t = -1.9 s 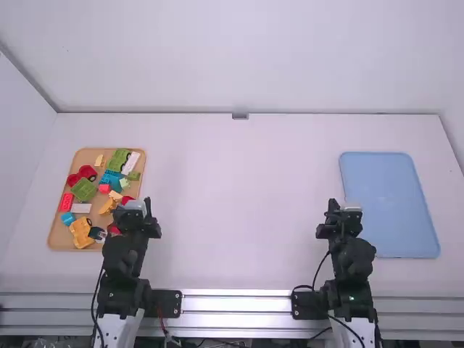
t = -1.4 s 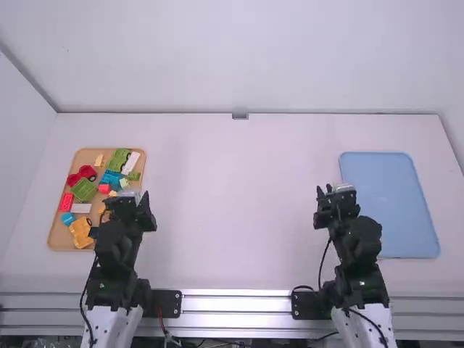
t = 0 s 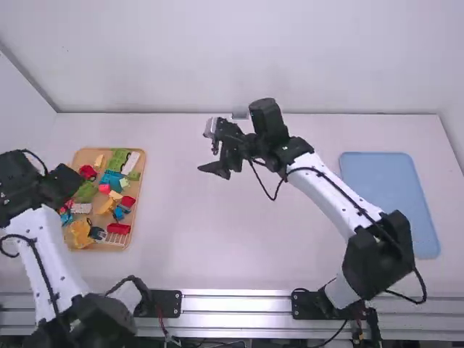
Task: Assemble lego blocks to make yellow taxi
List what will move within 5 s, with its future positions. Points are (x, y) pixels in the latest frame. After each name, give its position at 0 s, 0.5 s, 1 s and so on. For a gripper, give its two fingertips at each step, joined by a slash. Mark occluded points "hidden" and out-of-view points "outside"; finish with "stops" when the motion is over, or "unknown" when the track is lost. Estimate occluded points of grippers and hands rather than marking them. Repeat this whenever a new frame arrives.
yellow wheeled car base: (82, 233) (82, 233) (82, 233) (82, 233) (80, 234) (78, 234) (78, 234) (78, 233) (116, 175) (177, 179) (224, 198)
robot's left gripper: (49, 207)/(72, 179) (50, 220)/(74, 192) (58, 233)/(85, 214) (69, 235)/(92, 223) (68, 243)/(89, 230) (76, 240)/(94, 230) (76, 240)/(94, 230) (74, 238)/(89, 229) (87, 184)/(104, 181) (189, 172)/(198, 184) (222, 194)/(224, 209)
robot's right gripper: (198, 167)/(202, 135) (187, 163)/(191, 130) (188, 156)/(196, 124) (190, 154)/(199, 122) (190, 153)/(199, 122) (187, 155)/(197, 123) (187, 155)/(197, 123) (187, 152)/(198, 120) (201, 144)/(214, 115) (236, 159)/(244, 128) (254, 158)/(261, 126)

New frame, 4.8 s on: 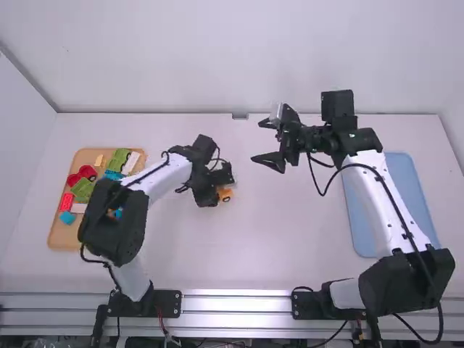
yellow wheeled car base: (219, 194) (233, 204) stops
robot's left gripper: (211, 190)/(216, 204) (227, 198)/(228, 212) (222, 194)/(224, 219) (160, 153)/(183, 170) (85, 176)/(117, 165) (68, 181)/(96, 163) (71, 158)/(97, 149) (90, 158)/(105, 158) (95, 163)/(105, 163) (93, 165)/(104, 163) (98, 169)/(106, 167)
robot's right gripper: (252, 158)/(259, 125) (254, 158)/(261, 126) (253, 153)/(262, 121) (229, 160)/(235, 125) (209, 156)/(216, 124) (208, 154)/(216, 122) (209, 152)/(218, 120) (209, 151)/(218, 119) (209, 149)/(220, 118) (212, 148)/(224, 118) (213, 149)/(224, 120)

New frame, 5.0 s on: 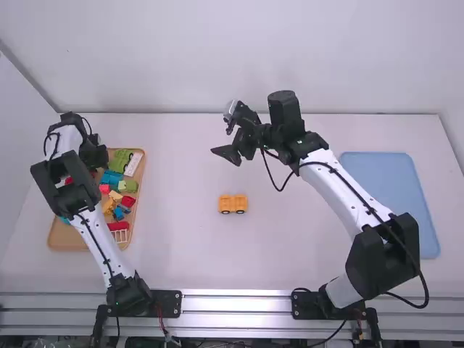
yellow curved brick: hidden hidden hidden hidden hidden (240, 154) (240, 153) (242, 152) (245, 155) (237, 162) (233, 162)
robot's left gripper: (98, 169)/(106, 167) (99, 168)/(104, 167) (113, 116)/(120, 116) (201, 149)/(206, 154) (229, 155)/(234, 160) (236, 152)/(241, 155) (237, 150)/(242, 154) (230, 145)/(253, 164) (222, 137)/(229, 163) (234, 153)/(232, 178) (234, 155)/(234, 172)
robot's right gripper: (213, 149)/(224, 120) (217, 146)/(229, 117) (230, 132)/(247, 108) (232, 147)/(245, 126) (227, 158)/(240, 142) (230, 153)/(239, 143) (232, 149)/(237, 144) (234, 149)/(238, 144) (243, 152)/(244, 145) (232, 161)/(232, 154) (233, 159)/(233, 152)

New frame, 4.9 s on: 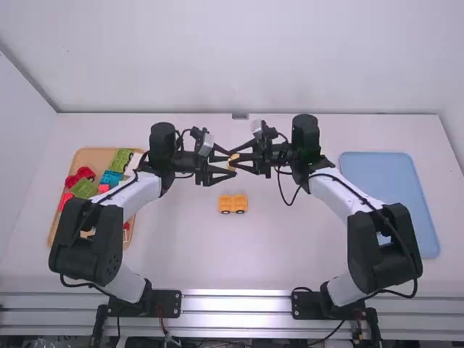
yellow curved brick: (233, 162) (234, 162) (235, 158) (236, 154) (254, 174) (269, 198) (270, 206) stops
robot's left gripper: (235, 156)/(235, 173) (236, 157)/(236, 173) (236, 161)/(236, 169) (227, 156)/(230, 161) (261, 175)/(263, 184) (269, 196)/(269, 204) (270, 192)/(271, 210) (255, 167)/(258, 192) (226, 160)/(232, 187) (207, 160)/(220, 182) (214, 169)/(221, 196)
robot's right gripper: (231, 161)/(231, 154) (231, 160)/(231, 153) (230, 163)/(230, 151) (262, 142)/(285, 127) (292, 154)/(329, 148) (314, 173)/(354, 173) (311, 167)/(350, 168) (302, 168)/(339, 162) (283, 177)/(301, 153) (271, 193)/(278, 169) (270, 209)/(271, 187)

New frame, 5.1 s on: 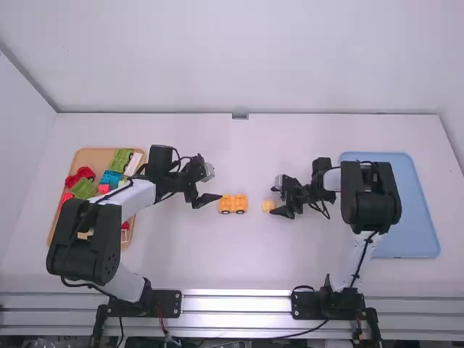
yellow curved brick: (269, 206) (268, 204) (265, 202) (265, 201) (266, 200) (262, 198) (246, 194) (240, 198) stops
robot's left gripper: (214, 169)/(221, 196) (214, 171)/(221, 198) (217, 173)/(223, 200) (219, 184)/(223, 209) (222, 185)/(224, 212) (230, 192)/(232, 218) (233, 197)/(234, 211) stops
robot's right gripper: (270, 211)/(271, 190) (268, 206)/(268, 198) (267, 209)/(266, 195) (260, 207)/(260, 197) (263, 205)/(262, 198) (263, 196)/(263, 189) (242, 199)/(242, 191) (240, 202)/(240, 195) stops

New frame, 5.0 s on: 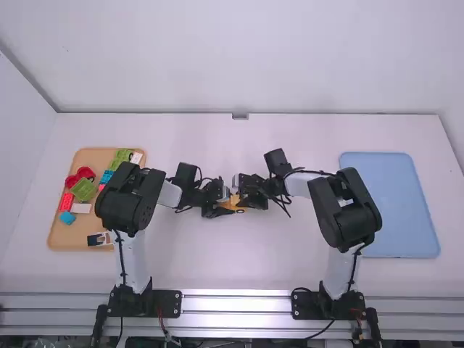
robot's left gripper: (233, 196)/(234, 211) (233, 196)/(234, 211) (233, 196)/(234, 211) (233, 196)/(234, 211) (233, 196)/(234, 211) (233, 196)/(234, 211) (233, 196)/(234, 211) (233, 196)/(234, 210) (234, 196)/(234, 210) (232, 190)/(234, 215) (226, 170)/(226, 196)
robot's right gripper: (237, 204)/(237, 194) (238, 203)/(238, 194) (244, 204)/(244, 191) (247, 204)/(248, 189) (243, 200)/(243, 193) (235, 199)/(235, 199) (238, 200)/(237, 200) (237, 199)/(237, 199) (253, 194)/(252, 168) (254, 175)/(261, 152) (253, 172)/(262, 144)

